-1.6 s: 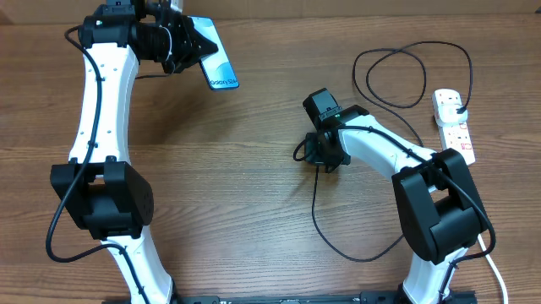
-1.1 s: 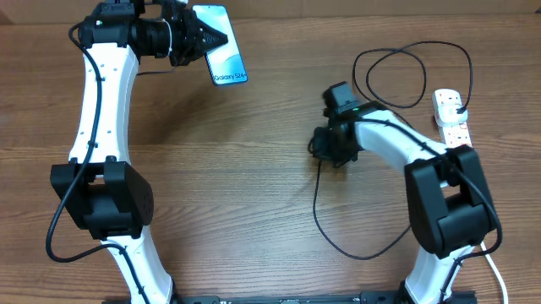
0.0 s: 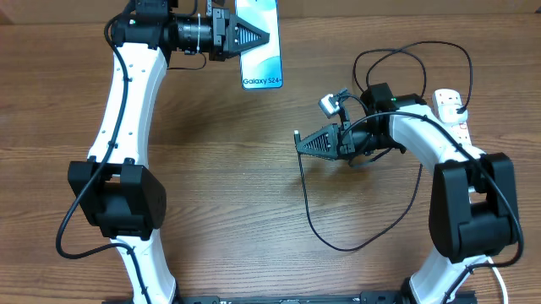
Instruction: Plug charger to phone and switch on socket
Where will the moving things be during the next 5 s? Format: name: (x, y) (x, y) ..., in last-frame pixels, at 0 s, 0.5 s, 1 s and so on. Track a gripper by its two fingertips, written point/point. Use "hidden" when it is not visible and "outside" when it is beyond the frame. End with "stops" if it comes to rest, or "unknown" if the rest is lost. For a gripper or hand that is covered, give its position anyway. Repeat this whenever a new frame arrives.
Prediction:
Galaxy smartphone with blue screen: (260, 42) (271, 44) (282, 45) (293, 46) (290, 41) (291, 39) (292, 34) (292, 34) (295, 33) stops
black charger cable: (385, 131) (383, 128) (382, 125) (381, 122) (381, 119) (380, 117) stops
robot's left gripper: (265, 37)/(265, 36) (276, 43)/(276, 43) (303, 53)/(304, 52) (300, 41)/(300, 40) (297, 39)/(297, 38) (299, 33)/(299, 33) (299, 28)/(300, 28) (299, 28)/(300, 28) (304, 30)/(305, 29) (305, 22)/(305, 21) (305, 25)/(305, 25)
robot's right gripper: (297, 149)/(297, 149) (296, 150)/(296, 150) (294, 135)/(294, 134) (291, 122)/(291, 122) (292, 113)/(292, 113) (292, 108)/(292, 108) (292, 106)/(292, 106) (297, 102)/(297, 102) stops

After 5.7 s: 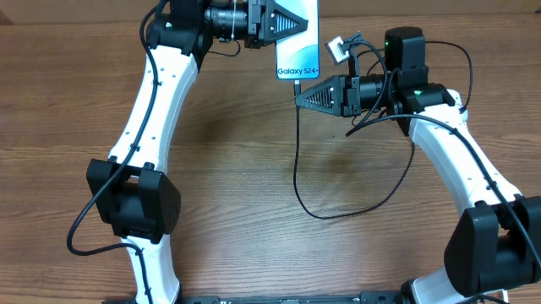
Galaxy smartphone with blue screen: (297, 32) (297, 32) (296, 30) (294, 31) (298, 38) (307, 48) (309, 59) (301, 89) (277, 126) (265, 126) (266, 131)
black charger cable: (381, 114) (383, 115) (382, 113) (381, 113) (381, 114) (381, 117) (380, 120) (379, 128) (377, 139) stops
robot's left gripper: (305, 25)/(305, 25) (305, 25)/(305, 25) (304, 25)/(305, 25) (304, 24)/(304, 23) (317, 38)/(317, 38) (316, 45)/(316, 44) (308, 42)/(318, 36) (215, 52)/(243, 31) (174, 65)/(208, 44) stops
robot's right gripper: (297, 101)/(297, 101) (301, 98)/(301, 98) (301, 91)/(301, 91) (300, 84)/(300, 84) (302, 71)/(302, 71) (303, 70)/(303, 71) (303, 73)/(303, 73) (307, 107)/(307, 107) (276, 142)/(276, 142) (265, 140)/(266, 140) (263, 144)/(270, 145)

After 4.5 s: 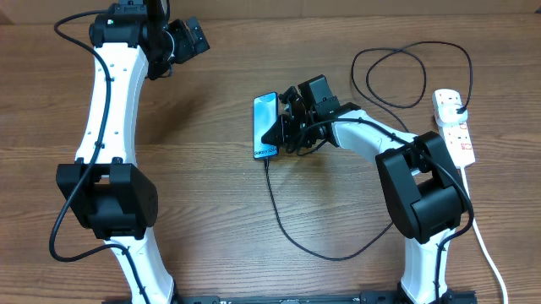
robot's right gripper: (265, 140)/(266, 140) (263, 144)/(270, 145) (273, 139)/(289, 142) (323, 84)/(354, 89) (431, 84)/(469, 106) (494, 114)/(528, 144) (469, 130)/(496, 159) (465, 126)/(491, 155) (460, 129)/(486, 158) (462, 127)/(494, 154) (448, 124)/(482, 148)

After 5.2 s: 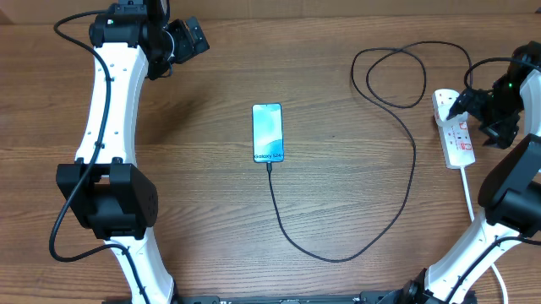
robot's left gripper: (172, 65)/(207, 44) (172, 65)/(207, 44) (156, 49)/(195, 26) (133, 90)/(177, 66) (159, 94)/(195, 78) (168, 160)/(202, 150) (163, 180)/(197, 171) (143, 180)/(186, 176) stops
robot's right gripper: (450, 118)/(484, 142) (457, 99)/(490, 122) (458, 98)/(491, 121) (458, 98)/(491, 121) (458, 98)/(491, 121) (458, 98)/(491, 121) (458, 98)/(491, 121) (458, 98)/(491, 121) (458, 98)/(491, 121) (458, 98)/(491, 121) (464, 90)/(498, 114)

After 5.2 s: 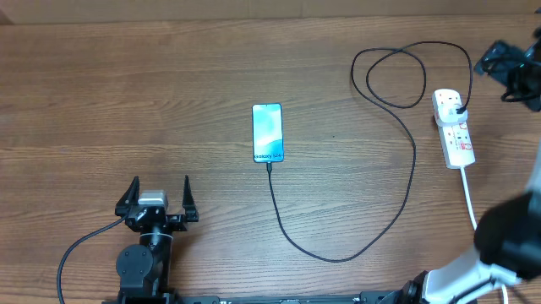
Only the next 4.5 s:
robot's right gripper: (482, 62)/(521, 88) (436, 39)/(485, 56) (390, 86)/(437, 87) (366, 153)/(405, 147) (364, 176)/(402, 168) (366, 181)/(404, 173) (368, 179)/(412, 165) stops

